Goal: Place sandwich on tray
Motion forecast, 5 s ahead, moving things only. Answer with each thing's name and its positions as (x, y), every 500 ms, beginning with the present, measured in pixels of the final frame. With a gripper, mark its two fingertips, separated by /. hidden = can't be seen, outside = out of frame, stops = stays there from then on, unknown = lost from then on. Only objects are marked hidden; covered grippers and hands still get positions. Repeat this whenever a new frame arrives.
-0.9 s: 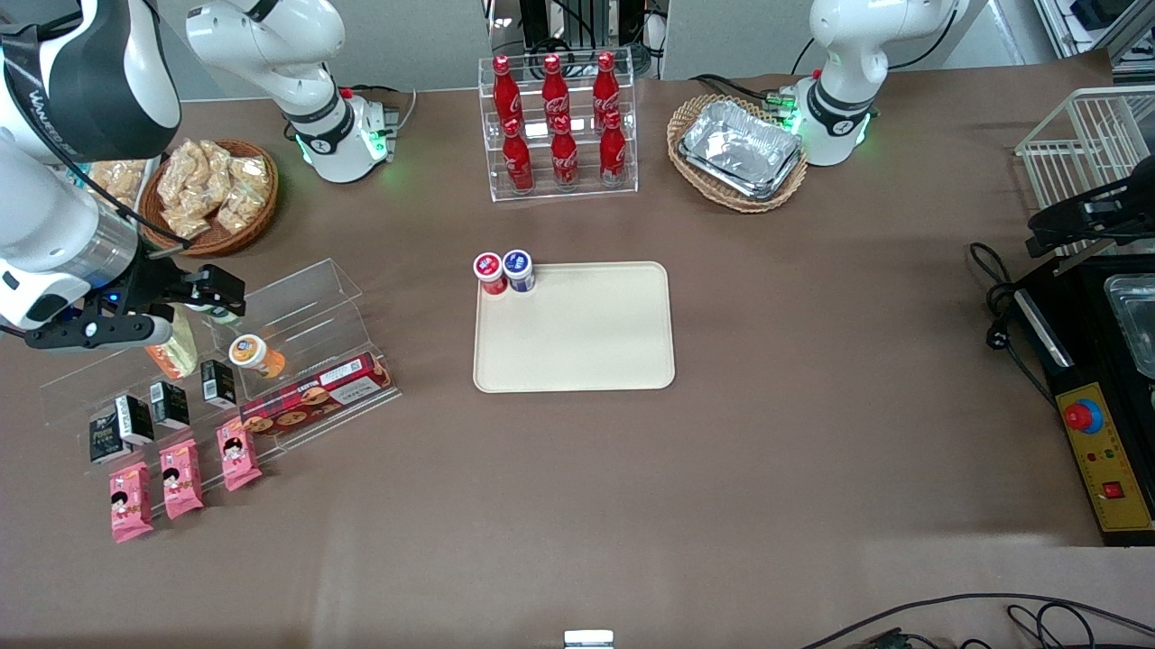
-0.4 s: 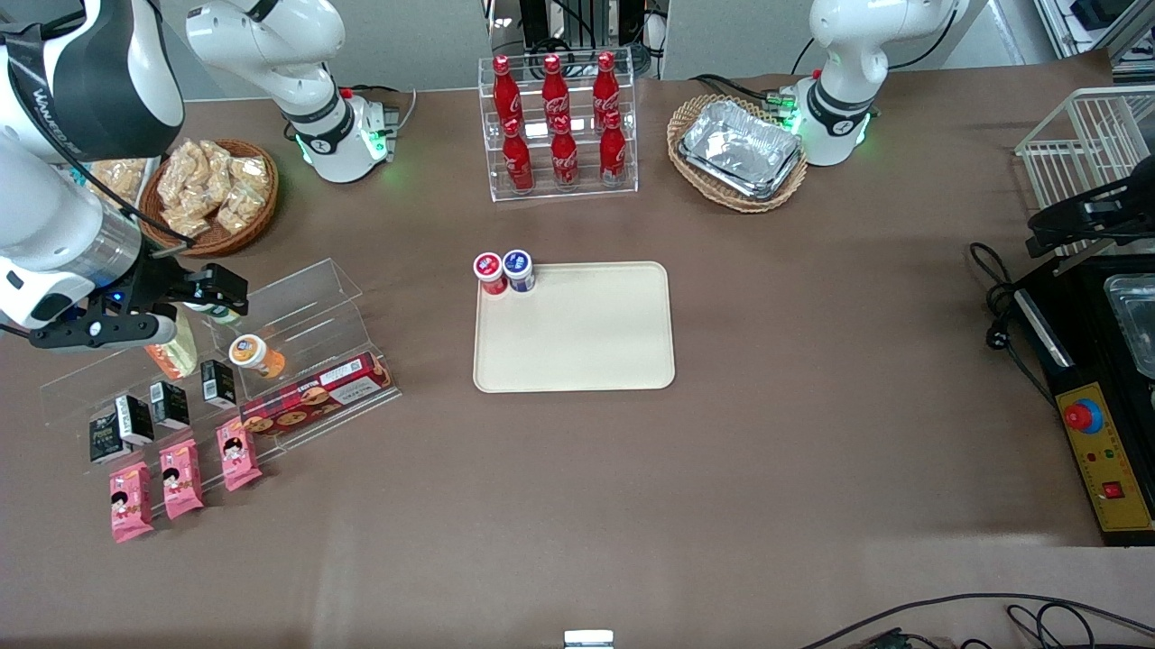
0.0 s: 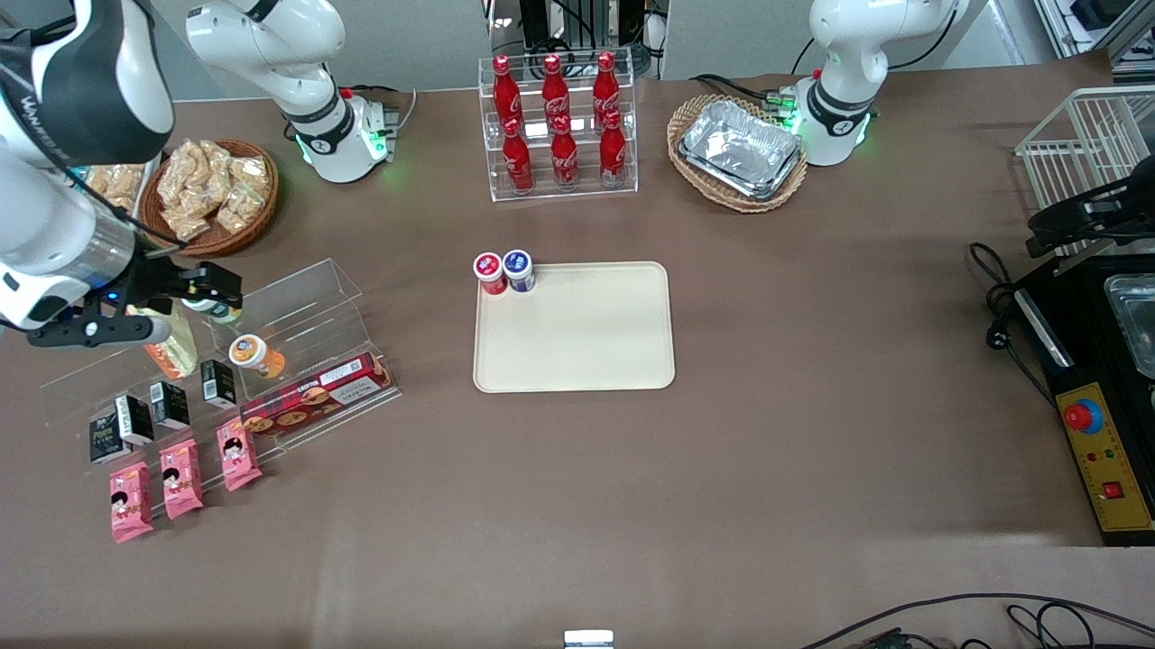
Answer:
wrapped sandwich: (159, 335) (159, 335) (159, 335) (159, 335) (159, 335) (159, 335) (159, 335) (159, 335) (159, 335) (192, 334) (240, 332)
gripper: (175, 308)/(239, 303) (112, 285)/(176, 279) (83, 283)/(149, 275) (58, 291)/(122, 277) (92, 306)/(151, 292) (104, 313)/(160, 299) (113, 323)/(168, 308) (118, 331)/(171, 315) (133, 330)/(163, 321) (121, 329)/(138, 323) (112, 319)/(130, 308)

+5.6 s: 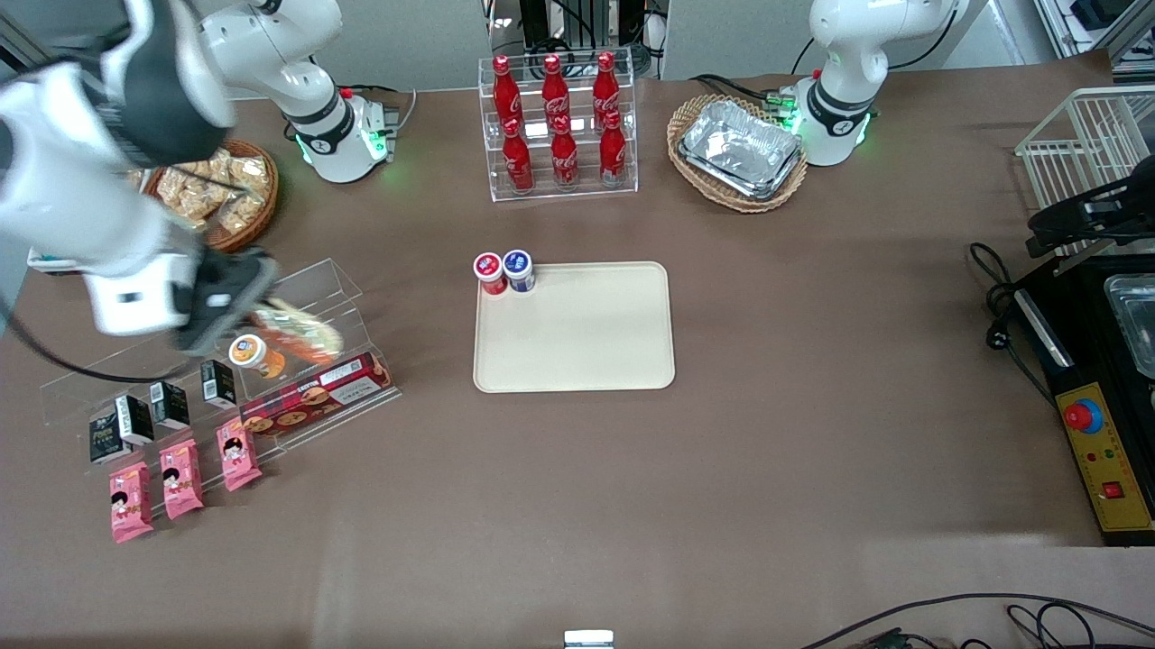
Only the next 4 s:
wrapped sandwich: (296, 330) (443, 330) (532, 341) (558, 349) (567, 353) stops
gripper: (265, 325)/(278, 310) (417, 326)/(426, 309) (513, 341)/(519, 324) (549, 352)/(552, 337) (557, 361)/(559, 346) (558, 363)/(560, 346) (558, 374)/(564, 335) (512, 371)/(533, 321) (338, 367)/(387, 321)

